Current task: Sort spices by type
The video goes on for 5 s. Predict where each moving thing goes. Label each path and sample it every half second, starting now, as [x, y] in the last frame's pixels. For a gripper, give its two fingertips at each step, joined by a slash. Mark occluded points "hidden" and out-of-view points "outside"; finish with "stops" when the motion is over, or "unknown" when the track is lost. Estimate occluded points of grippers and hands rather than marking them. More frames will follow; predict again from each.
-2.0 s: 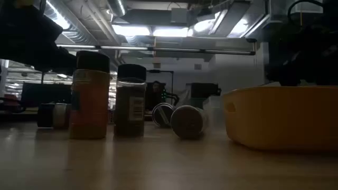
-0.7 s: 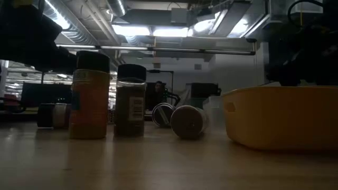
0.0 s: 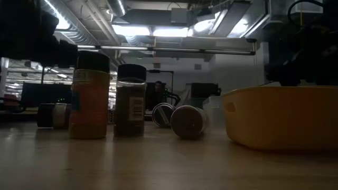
pink spice jar with black cap: [68, 116] [68, 116] [68, 116] [68, 116] [68, 116] [68, 116] [68, 116] [68, 116] [72, 116] [83, 116] [86, 116]
robot's left gripper: [88, 56]/[88, 56] [90, 24]/[90, 24] [93, 28]/[93, 28] [99, 39]/[95, 28] [105, 29]/[102, 15] [100, 54]/[101, 46] [74, 82]/[73, 76] [65, 103]/[63, 102] [61, 116]/[57, 116] [72, 119]/[68, 118] [73, 119]/[70, 118]

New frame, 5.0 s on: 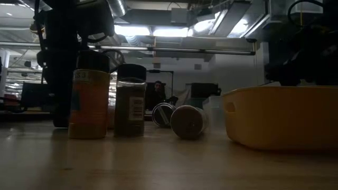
pink spice jar with black cap: [86, 116] [88, 116] [89, 116] [89, 116] [91, 114] [107, 91] [125, 62] [141, 51] [157, 40] [167, 33] [167, 32]
robot's left gripper: [73, 119]/[70, 118] [74, 119]/[72, 118] [76, 119]/[74, 118] [75, 121]/[76, 121] [73, 126]/[73, 128] [86, 98]/[87, 94] [118, 76]/[123, 66] [153, 49]/[160, 33] [162, 44]/[169, 28] [168, 39]/[175, 22] [168, 38]/[175, 21]
robot's right gripper: [270, 79]/[269, 80] [270, 79]/[269, 80] [270, 79]/[269, 80] [270, 79]/[269, 80] [270, 79]/[269, 80] [268, 64]/[263, 69] [259, 44]/[253, 48] [241, 45]/[238, 36] [204, 37]/[203, 22] [177, 43]/[175, 25] [168, 42]/[168, 26]

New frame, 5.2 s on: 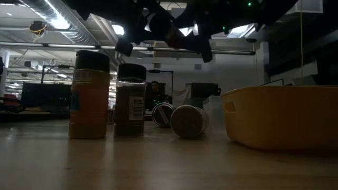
pink spice jar with black cap: [167, 32] [169, 34] [176, 47] [185, 63] [192, 78] [188, 88] [195, 84] [199, 84] [198, 89] [197, 95] [196, 96]
robot's left gripper: [168, 39]/[175, 21] [168, 41]/[174, 23] [167, 44]/[173, 23] [165, 44]/[171, 24] [165, 45]/[170, 26] [164, 47]/[169, 30] [161, 54]/[166, 38] [159, 59]/[165, 44] stops
robot's right gripper: [169, 43]/[168, 28] [170, 44]/[170, 35] [175, 53]/[176, 46] [188, 69]/[191, 63] [193, 83]/[197, 83] [185, 92]/[190, 94] [194, 86]/[198, 88] [197, 83]/[201, 86] [195, 94]/[199, 96] [193, 102]/[197, 104] [192, 102]/[198, 104]

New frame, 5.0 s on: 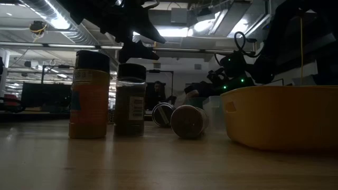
pink spice jar with black cap: [196, 96] [197, 103] [197, 103] [195, 103] [194, 103] [194, 103] [194, 103] [194, 103] [193, 103] [191, 102] [190, 102]
robot's left gripper: [159, 58]/[164, 44] [159, 58]/[164, 44] [159, 58]/[164, 44] [159, 58]/[164, 44] [159, 58]/[164, 44] [159, 58]/[164, 44] [159, 58]/[164, 44] [159, 58]/[165, 45] [171, 64]/[180, 54] [171, 87]/[180, 82] [167, 96]/[177, 92]
robot's right gripper: [192, 102]/[198, 104] [191, 101]/[199, 105] [193, 105]/[200, 108] [189, 105]/[196, 107] [189, 106]/[196, 109] [190, 107]/[196, 109] [191, 109]/[196, 111] [191, 108]/[196, 110] [190, 107]/[195, 108] [190, 107]/[194, 107] [187, 104]/[191, 104]

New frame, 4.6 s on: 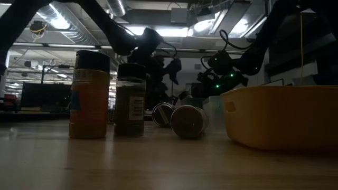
robot's left gripper: [169, 90]/[179, 85] [168, 96]/[178, 92] [167, 98]/[177, 94] [167, 99]/[177, 95] [170, 97]/[180, 93] [172, 97]/[182, 93] [170, 88]/[180, 84] [159, 82]/[169, 78] [118, 86]/[128, 86] [108, 86]/[117, 87] [96, 108]/[106, 110]
robot's right gripper: [189, 106]/[194, 107] [187, 104]/[192, 104] [187, 104]/[191, 104] [187, 102]/[190, 102] [186, 102]/[191, 103] [186, 103]/[191, 103] [190, 106]/[196, 106] [199, 101]/[204, 102] [209, 93]/[214, 94] [216, 86]/[220, 89] [217, 81]/[219, 85]

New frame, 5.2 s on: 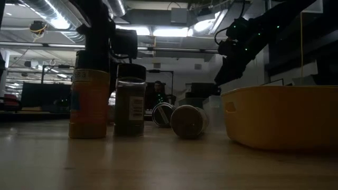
spice jar with white cap: [106, 116] [105, 116] [121, 101] [160, 72] [166, 65] [172, 60] [172, 58] stops
robot's left gripper: [92, 112]/[101, 115] [93, 120]/[102, 122] [119, 106]/[125, 105] [156, 80]/[161, 74] [161, 75]/[168, 65] [169, 67]/[177, 55] [168, 68]/[177, 55] [168, 67]/[177, 55] [169, 65]/[178, 51] stops
robot's right gripper: [215, 80]/[218, 84] [211, 76]/[212, 81] [201, 62]/[197, 65] [190, 51]/[188, 53] [191, 49]/[184, 40] [191, 49]/[185, 38] [186, 57]/[181, 43] [183, 58]/[177, 44] [183, 62]/[177, 47] [184, 63]/[179, 52] [186, 66]/[182, 56]

